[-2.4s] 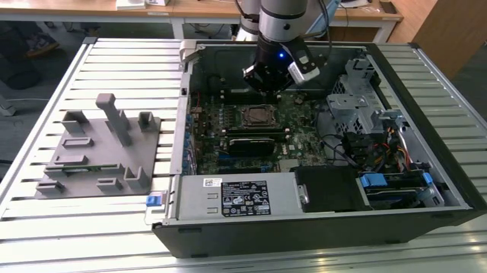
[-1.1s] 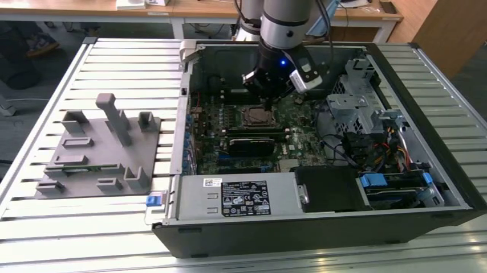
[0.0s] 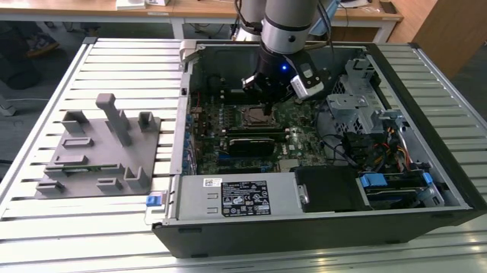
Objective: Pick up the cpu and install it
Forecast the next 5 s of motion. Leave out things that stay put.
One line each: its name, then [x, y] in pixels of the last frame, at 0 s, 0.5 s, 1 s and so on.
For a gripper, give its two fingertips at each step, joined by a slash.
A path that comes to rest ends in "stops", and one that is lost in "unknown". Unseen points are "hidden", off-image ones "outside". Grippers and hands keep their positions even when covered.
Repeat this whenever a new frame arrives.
gripper: [266, 115]/[266, 115] [266, 117]/[266, 117] [266, 118]/[266, 118] [266, 119]/[266, 119] [264, 120]/[264, 120] [261, 121]/[260, 121] [259, 121]/[259, 121] [257, 121]/[256, 121] [255, 122]/[255, 122] [254, 124]/[254, 124] [252, 125]/[252, 125]

